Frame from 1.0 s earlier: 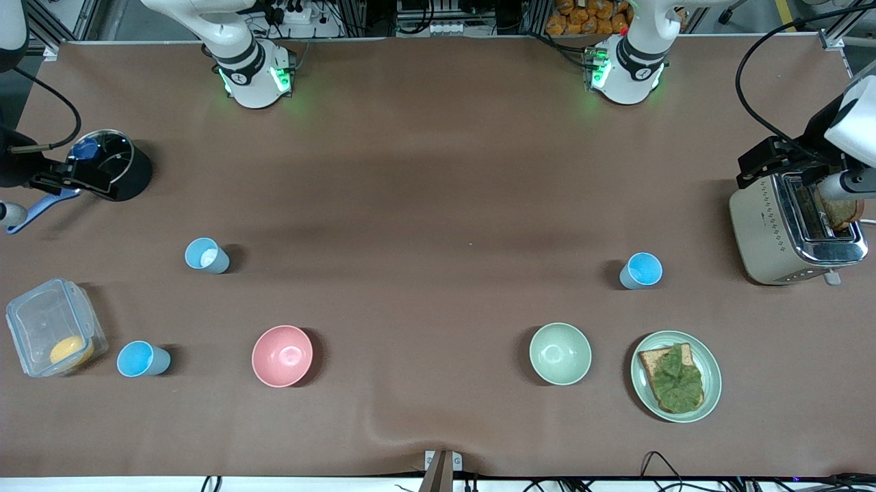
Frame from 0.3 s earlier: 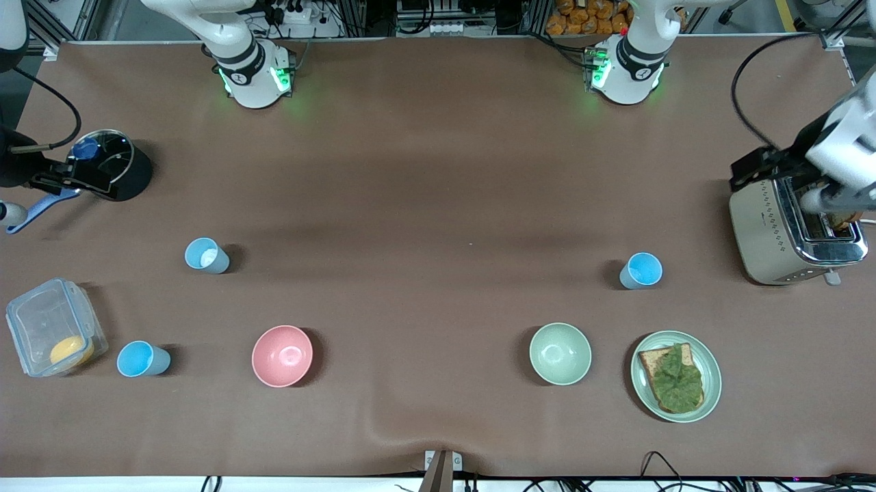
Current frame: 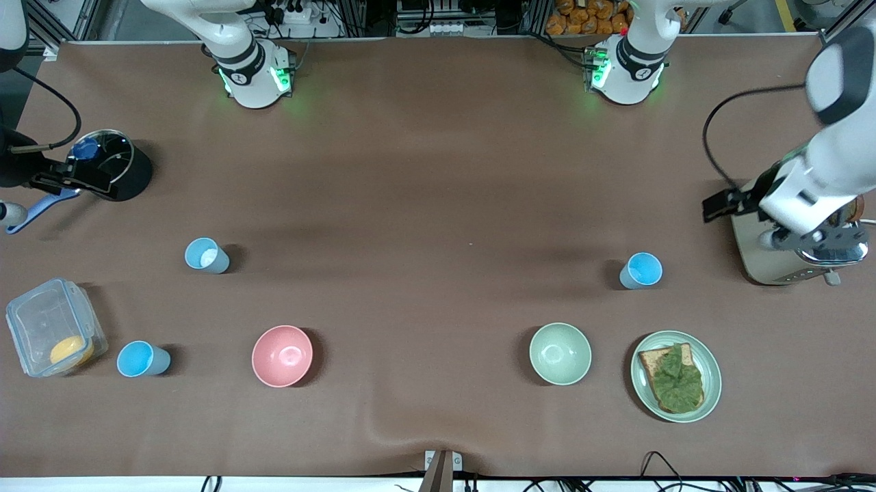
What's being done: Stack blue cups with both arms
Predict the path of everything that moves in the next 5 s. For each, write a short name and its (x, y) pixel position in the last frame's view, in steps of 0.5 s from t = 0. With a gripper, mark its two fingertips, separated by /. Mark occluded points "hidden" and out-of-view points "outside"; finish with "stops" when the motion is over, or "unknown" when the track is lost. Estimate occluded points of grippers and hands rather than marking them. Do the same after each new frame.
pale blue cup: (207, 256) (207, 256) (207, 256) (207, 256) (207, 256) (207, 256) (207, 256) (230, 252) (282, 248) (341, 244) (401, 240)
bright blue cup: (641, 271) (641, 271) (641, 271) (641, 271) (642, 272) (648, 280) (659, 274) (639, 257) (619, 249) (600, 244) (580, 240)
robot's left gripper: (706, 221)/(755, 219) (682, 255)/(724, 252) (651, 262)/(689, 261) (636, 268)/(673, 267) (644, 270)/(658, 270) (662, 283)/(663, 283) (675, 277)/(676, 277) (660, 258)/(661, 258) (620, 244)/(621, 244) (608, 240)/(609, 240) (597, 239)/(598, 238)
robot's right gripper: (64, 190)/(115, 193) (98, 200)/(147, 201) (175, 237)/(215, 237) (191, 242)/(229, 241) (197, 250)/(234, 250) (202, 252)/(234, 252) (217, 253)/(222, 253) (230, 252)/(230, 252) (330, 236)/(331, 236) (393, 238)/(394, 238) (405, 231)/(413, 233)

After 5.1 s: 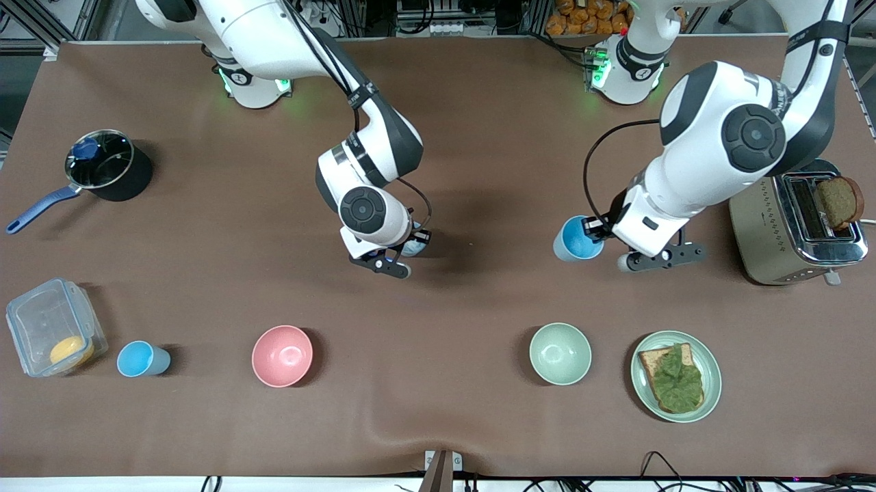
bright blue cup: (578, 239) (562, 235) (507, 232) (451, 228) (405, 226) stops
robot's left gripper: (594, 238)/(595, 238) (578, 234)/(579, 234) (490, 213)/(491, 212) (430, 211)/(431, 210) (418, 218)/(419, 217) (415, 224)/(417, 223) (450, 265)/(478, 246) (628, 233)/(678, 215) (724, 221)/(781, 215) (741, 213)/(801, 211) (741, 198)/(801, 197)
robot's right gripper: (402, 231)/(414, 235) (359, 243)/(395, 256) (241, 251)/(282, 260) (128, 245)/(173, 245) (71, 202)/(121, 202) (51, 204)/(107, 203) (51, 207)/(107, 206) (51, 205)/(104, 209) (55, 201)/(108, 205) stops

